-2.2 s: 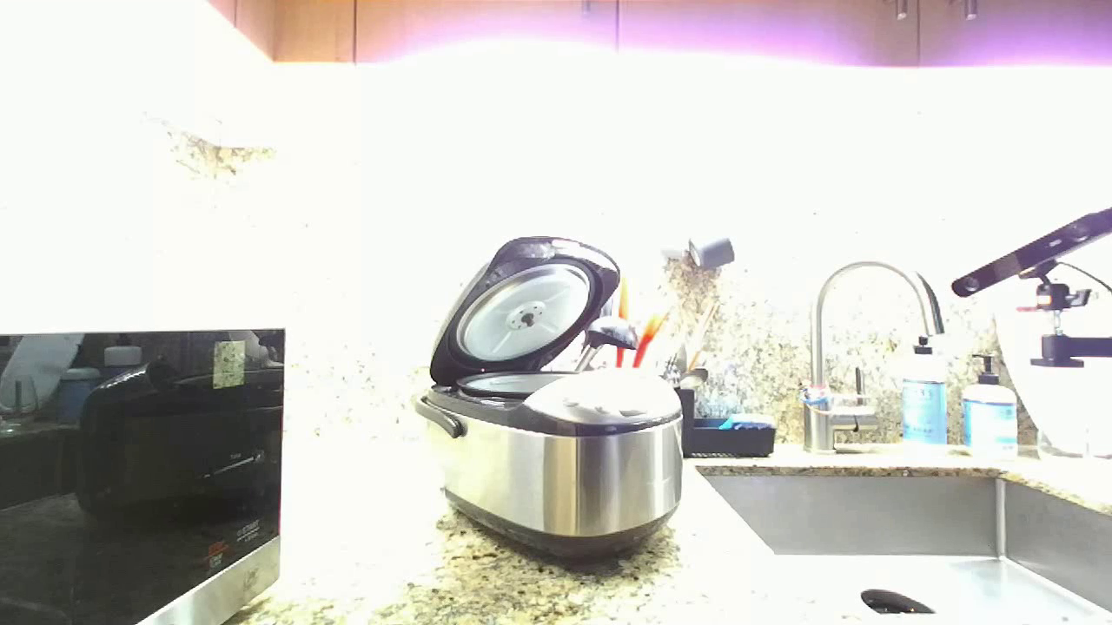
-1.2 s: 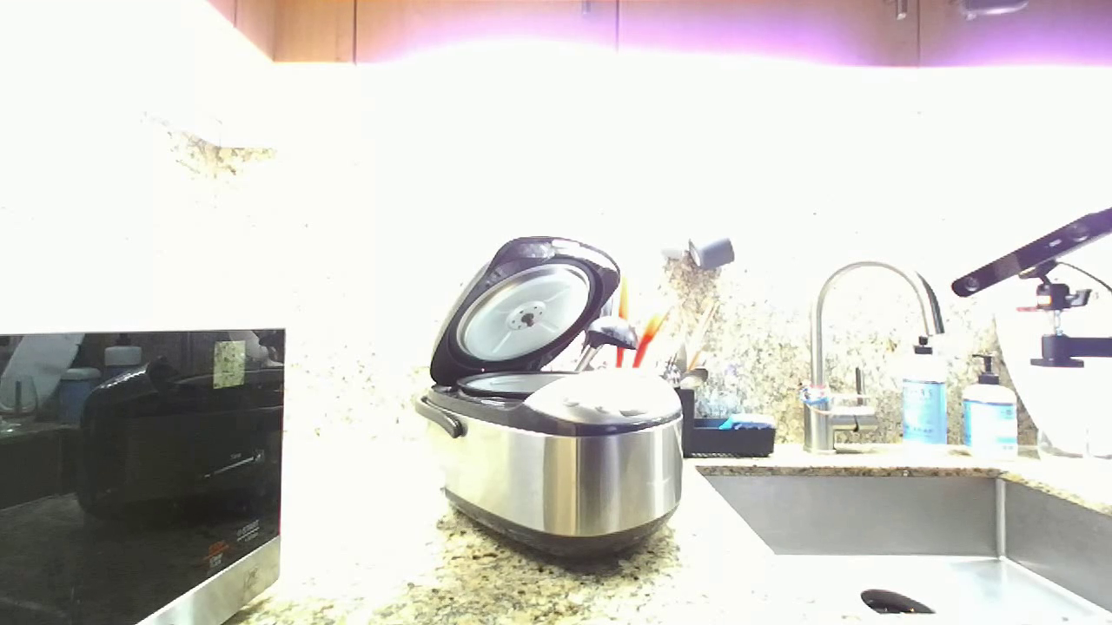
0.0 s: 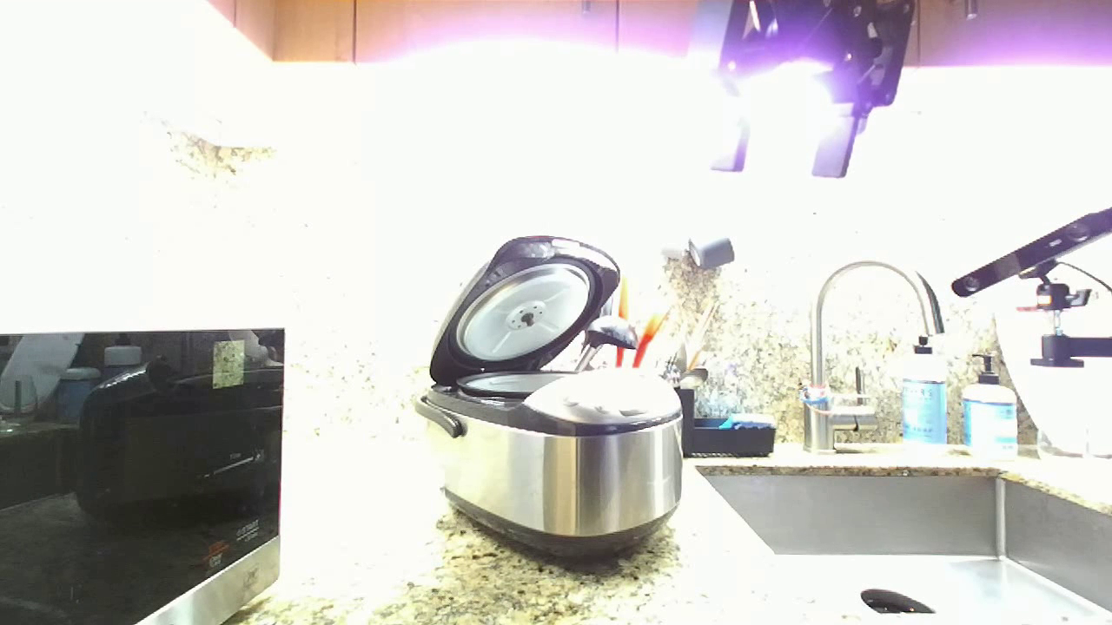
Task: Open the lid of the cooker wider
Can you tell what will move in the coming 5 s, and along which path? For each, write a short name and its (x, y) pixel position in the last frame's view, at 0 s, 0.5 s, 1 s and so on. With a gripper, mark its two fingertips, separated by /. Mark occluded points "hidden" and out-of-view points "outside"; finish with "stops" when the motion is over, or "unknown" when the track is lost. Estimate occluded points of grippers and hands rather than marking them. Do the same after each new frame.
black cooker lid with silver inner plate: (523, 311) (523, 311) (523, 311) (523, 311) (523, 311) (523, 311) (523, 311) (523, 311) (522, 310) (512, 304) (503, 298)
gripper: (822, 177)/(726, 171) (801, 199)/(706, 211) (733, 219)/(650, 238) (661, 249)/(587, 267) (631, 258)/(561, 276) (631, 260)/(561, 278) (631, 286)/(563, 308) (608, 299)/(541, 320) (576, 305)/(510, 322) (558, 274)/(493, 285) (547, 229)/(481, 237)

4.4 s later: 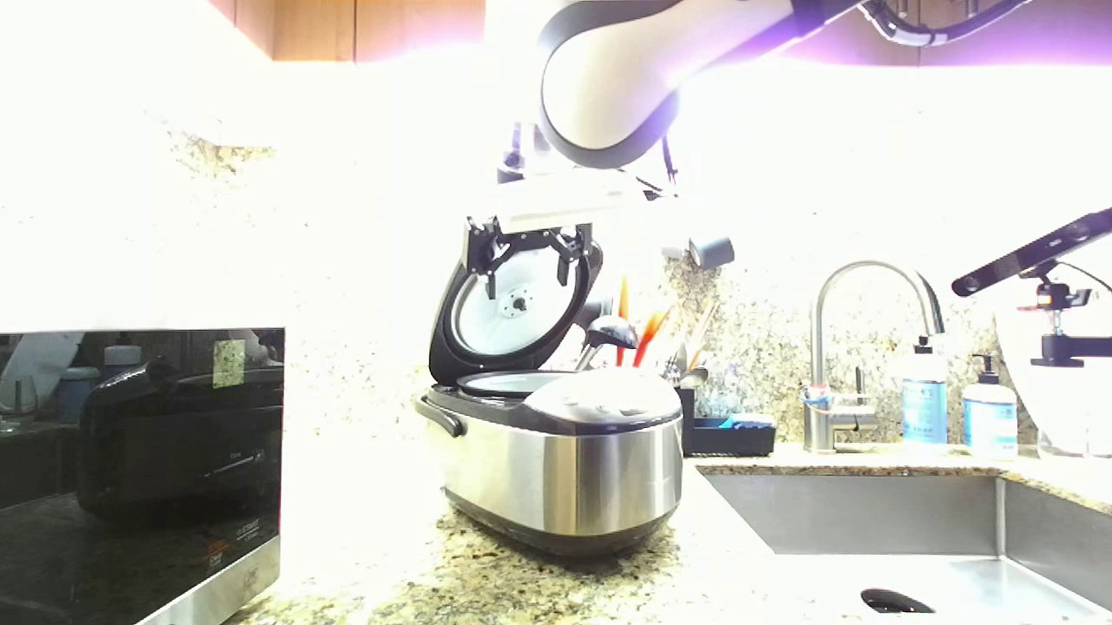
gripper: (561, 285)/(495, 298) (547, 234)/(482, 241) (548, 226)/(485, 238) (553, 220)/(491, 231) (556, 213)/(494, 224) (561, 203)/(497, 218) (566, 203)/(503, 224) (565, 226)/(503, 251) (562, 231)/(500, 256) (515, 250)/(448, 269) (494, 250)/(427, 265)

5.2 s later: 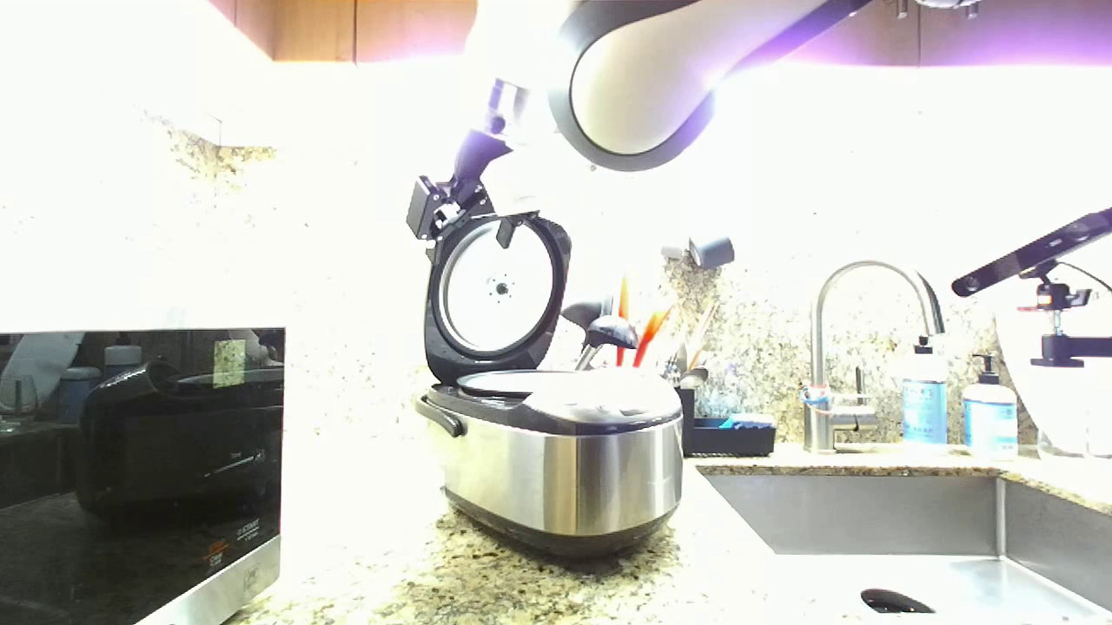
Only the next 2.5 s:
gripper: (499, 245)/(434, 261) (523, 225)/(463, 240) (569, 200)/(514, 215) (620, 140)/(571, 151) (709, 128)/(670, 129) (738, 132)/(701, 126)

